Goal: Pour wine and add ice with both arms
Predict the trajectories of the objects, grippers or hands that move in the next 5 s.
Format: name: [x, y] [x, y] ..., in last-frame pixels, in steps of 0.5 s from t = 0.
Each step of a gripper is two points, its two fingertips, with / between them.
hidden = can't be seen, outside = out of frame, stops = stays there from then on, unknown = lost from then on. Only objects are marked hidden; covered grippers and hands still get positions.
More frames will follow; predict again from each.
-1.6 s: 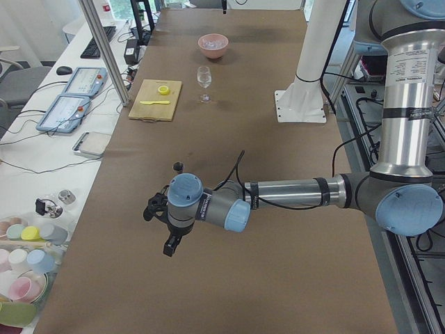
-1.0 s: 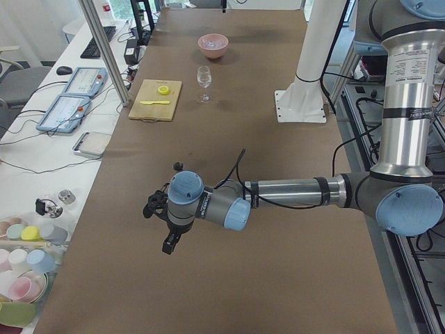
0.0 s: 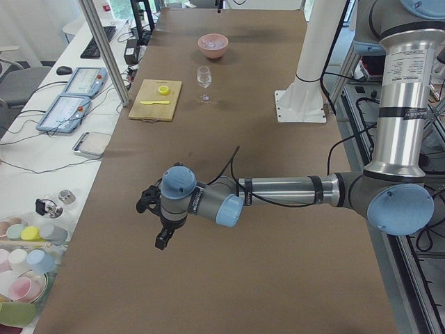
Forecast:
robot's left gripper: [166, 247]/[180, 225] [144, 224]/[160, 204] [142, 189]/[158, 172] [163, 159]/[171, 142] [177, 157]/[181, 141] [178, 159]/[181, 144] [186, 162]/[186, 146] [186, 170]/[185, 154] [184, 173]/[184, 157] [183, 176]/[182, 161] [182, 180]/[181, 164]

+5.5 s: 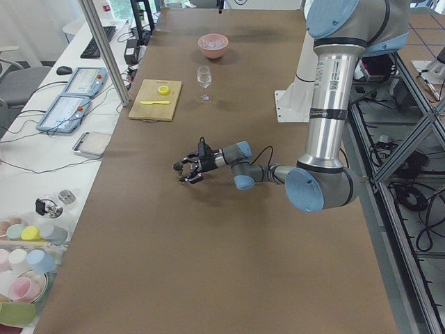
steel jigger: [180, 174] [180, 174] [180, 174] [180, 174] [180, 173] [179, 169] [179, 163] [180, 150] [191, 132] [202, 114] [211, 99]
robot's left gripper: [179, 181]/[178, 165] [176, 184]/[175, 168] [175, 185]/[175, 170] [174, 181]/[173, 174] [174, 180]/[174, 173] [173, 178]/[173, 174] [172, 166]/[173, 162] [175, 147]/[177, 144] [190, 131]/[192, 128] [200, 117]/[203, 114] [213, 101]/[216, 99]

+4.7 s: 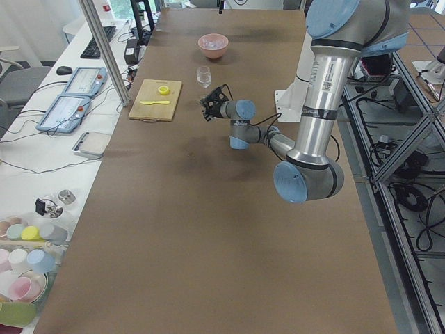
steel jigger: [206, 108] [213, 95] [220, 82] [221, 78] [221, 76] [220, 74] [218, 73] [214, 74] stops
robot's left gripper: [204, 111]/[207, 108] [214, 97]/[217, 95] [217, 84]/[220, 82] [217, 78]/[221, 76] [218, 77]/[221, 75] [217, 78]/[221, 76] [214, 77]/[217, 75] [210, 78]/[214, 76] [209, 81]/[212, 79] stops

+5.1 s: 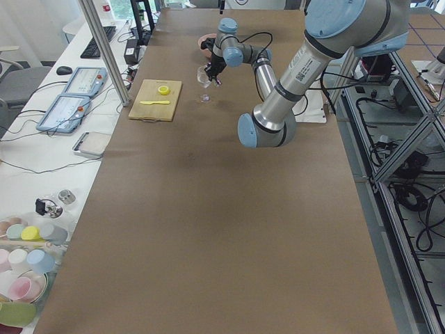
steel jigger: [213, 76] [212, 75] [212, 75] [211, 75] [210, 75] [209, 75] [209, 74] [208, 73] [208, 71] stops
robot's left gripper: [210, 82]/[213, 81] [210, 82]/[213, 81] [209, 81]/[212, 80] [209, 82]/[212, 81] [208, 80]/[212, 79] [206, 80]/[209, 79] [204, 79]/[208, 79] [204, 78]/[207, 79] [203, 75]/[207, 75] [203, 75]/[207, 75] [203, 71]/[206, 71]

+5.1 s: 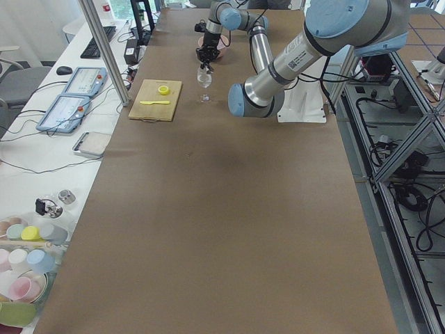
steel jigger: [207, 68] [203, 68] [194, 89] [185, 112] [176, 135] [167, 149] [175, 151] [187, 151] [186, 150] [184, 148] [182, 146]
robot's left gripper: [202, 71]/[206, 71] [197, 72]/[201, 71] [187, 86]/[191, 84] [172, 108]/[175, 106] [170, 135]/[174, 132] [164, 155]/[167, 152] [167, 158]/[169, 154] [181, 155]/[183, 151] [178, 148]/[180, 145] [172, 158]/[172, 154] [175, 155]/[175, 151]

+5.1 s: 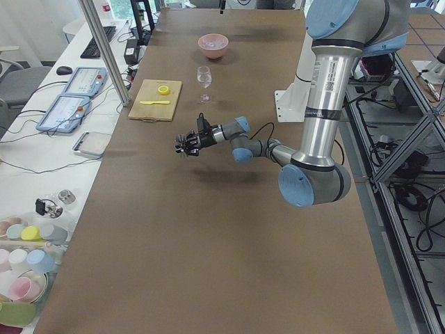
steel jigger: [181, 146] [188, 143] [195, 141] [199, 139] stops
robot's left gripper: [176, 153]/[175, 149] [188, 143]/[188, 140] [193, 144]/[193, 141] [193, 143]/[193, 140] [192, 142]/[192, 139] [192, 144]/[193, 137] [194, 145]/[195, 132] [190, 139]/[192, 126] [183, 131]/[187, 118] [175, 136]/[183, 125] [163, 154]/[176, 144]

